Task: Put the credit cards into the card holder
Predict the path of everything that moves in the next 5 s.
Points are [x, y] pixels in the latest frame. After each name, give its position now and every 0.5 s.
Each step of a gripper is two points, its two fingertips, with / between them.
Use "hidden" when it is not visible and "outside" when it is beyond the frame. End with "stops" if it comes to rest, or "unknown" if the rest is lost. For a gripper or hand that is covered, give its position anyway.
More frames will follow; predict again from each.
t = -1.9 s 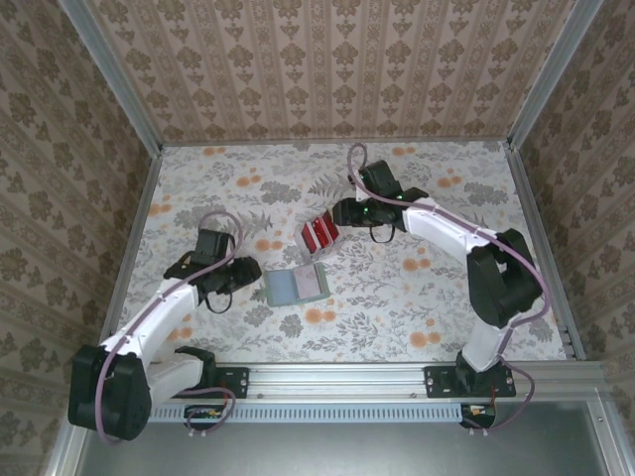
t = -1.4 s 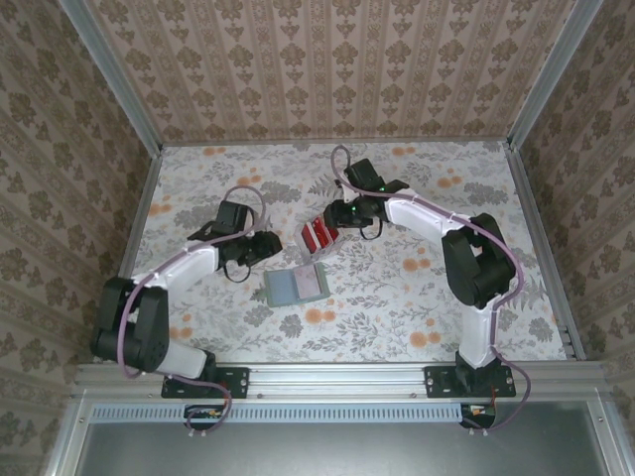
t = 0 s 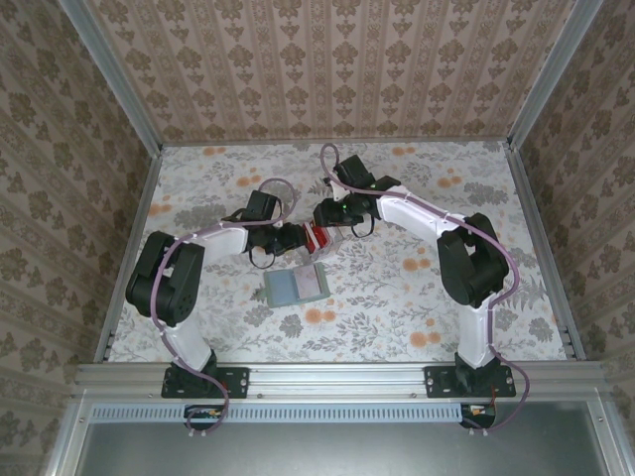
pale pink credit card: [328, 229] [330, 221] [334, 218] [322, 246] [311, 275] [302, 281] [293, 282] [291, 284] stops
robot's left gripper: [295, 246]/[305, 242] [295, 246]/[305, 242] [296, 244]/[305, 240] [286, 244]/[296, 241] [266, 286]/[276, 282] [267, 288]/[271, 286] stops
robot's right gripper: [317, 222]/[330, 221] [330, 220]/[331, 219] [344, 213]/[344, 213] [340, 232]/[340, 232] [316, 282]/[316, 282] [308, 282]/[308, 282] [300, 280]/[300, 280] [293, 283]/[293, 283] [294, 287]/[301, 287] [301, 288]/[301, 288] [304, 288]/[304, 288]

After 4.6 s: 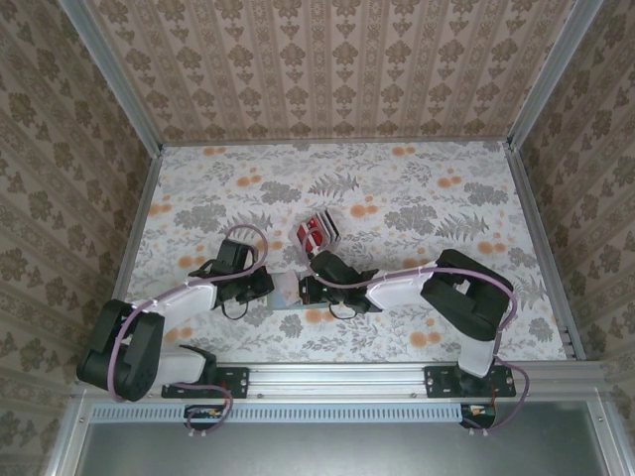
green card holder: [300, 291] [300, 291] [299, 292] [297, 292] [294, 294] [287, 300] [280, 305] [279, 301] stops
pale pink credit card: [290, 288] [293, 288] [284, 291] [285, 292] [284, 293] [280, 293] [277, 293] [269, 292] stops
robot's left gripper: [269, 286]/[270, 286] [270, 286]/[270, 286] [270, 286]/[270, 286] [268, 290]/[268, 290] [268, 265]/[272, 264] [271, 280]/[271, 280] [258, 304]/[258, 304] [263, 318]/[263, 318] [260, 315]/[264, 313] [249, 284]/[255, 281] [272, 234]/[279, 232]
robot's right gripper: [302, 288]/[302, 288] [303, 288]/[303, 288] [295, 294]/[295, 294] [295, 297]/[300, 297] [321, 297]/[327, 297] [318, 294]/[323, 294] [297, 280]/[302, 280] [269, 276]/[273, 275] [271, 268]/[278, 266] [317, 216]/[327, 215] [329, 216]/[340, 217]

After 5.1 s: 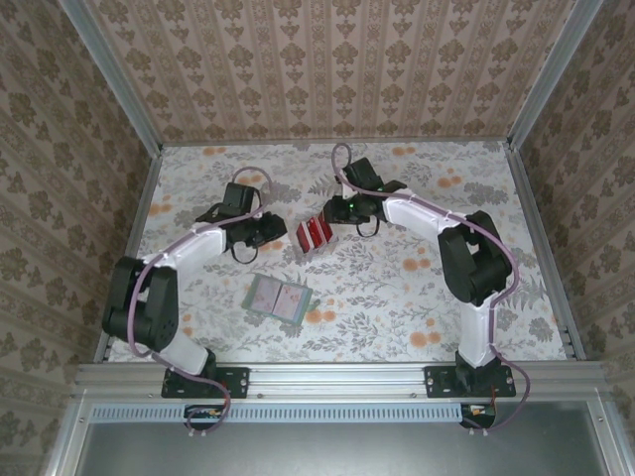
white card with black stripe: hidden hidden [327, 232] [328, 231] [329, 231] [330, 230] [331, 229] [315, 255] [298, 280] [285, 300] [284, 300]
robot's left gripper: [277, 233]/[283, 230] [293, 238]/[299, 235] [298, 238]/[303, 235] [299, 237]/[304, 235] [299, 238]/[304, 235] [298, 238]/[304, 235] [280, 249]/[287, 246] [249, 284]/[256, 281] [246, 288]/[253, 284] stops
robot's right gripper: [327, 217]/[338, 217] [317, 219]/[327, 220] [318, 221]/[329, 221] [319, 220]/[330, 221] [326, 219]/[329, 219] [334, 211]/[334, 211] [334, 221]/[334, 221] [290, 304]/[290, 304] [287, 296]/[287, 296] [288, 294]/[288, 294] [287, 291]/[287, 291]

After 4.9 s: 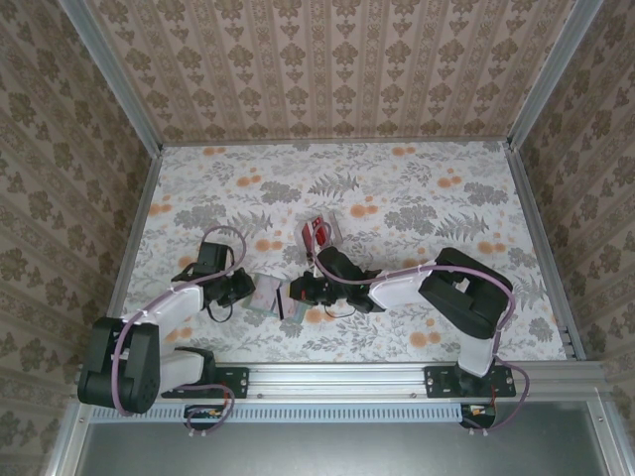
green card holder: [276, 298] [277, 298] [280, 297] [282, 295] [284, 293] [284, 293] [285, 293] stops
white card with black stripe: [285, 300] [282, 298] [281, 295] [279, 292] [275, 292] [273, 292] [274, 292] [275, 293] stops
robot's right gripper: [289, 293]/[289, 293] [289, 290]/[289, 290] [288, 289]/[288, 289] [286, 283]/[286, 283] [281, 284]/[281, 284] [277, 284]/[278, 285] [276, 286]/[283, 287] [287, 276]/[298, 277] [306, 294]/[317, 293] [330, 292]/[342, 291] [336, 284]/[347, 284]

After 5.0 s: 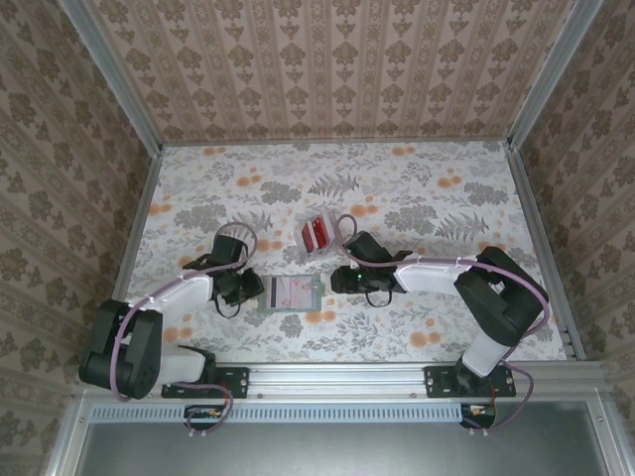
green card holder: [290, 294] [290, 294] [298, 291] [310, 289] [315, 289] [318, 287] [322, 286] stops
white card with black stripe: [280, 293] [280, 293] [288, 291] [300, 290] [304, 290] [307, 288] stops
robot's left gripper: [254, 293]/[259, 290] [255, 293]/[260, 291] [256, 293]/[261, 291] [259, 292]/[264, 291] [265, 290]/[270, 288] [281, 286]/[285, 285] [283, 287]/[288, 285] [309, 280]/[312, 279] [317, 283]/[318, 283] stops
robot's right gripper: [336, 284]/[347, 284] [319, 293]/[333, 290] [325, 283]/[329, 282] [344, 274]/[354, 273] [328, 285]/[340, 283] [326, 287]/[338, 286] [330, 283]/[343, 282] [336, 279]/[350, 280] [333, 279]/[346, 280] [332, 276]/[345, 277] [332, 281]/[345, 282]

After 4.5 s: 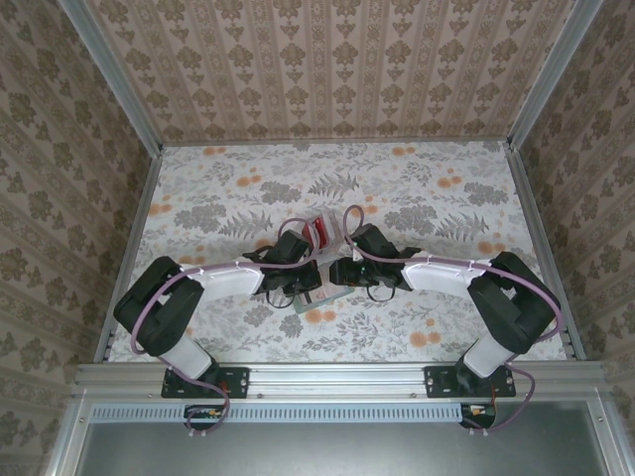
robot's left gripper: [317, 283]/[317, 283] [318, 283]/[318, 283] [319, 283]/[319, 283] [319, 283]/[319, 283] [318, 283]/[318, 283] [315, 282]/[315, 282] [304, 281]/[304, 281] [283, 281]/[284, 281] [268, 274]/[273, 272] [277, 257]/[284, 254] [292, 243]/[299, 240]
robot's right gripper: [332, 276]/[345, 277] [332, 281]/[345, 282] [324, 280]/[337, 282] [323, 276]/[335, 278] [321, 275]/[334, 277] [315, 277]/[328, 279] [305, 277]/[316, 279] [290, 281]/[302, 282] [306, 248]/[320, 247] [321, 225]/[336, 223] [319, 227]/[334, 225]

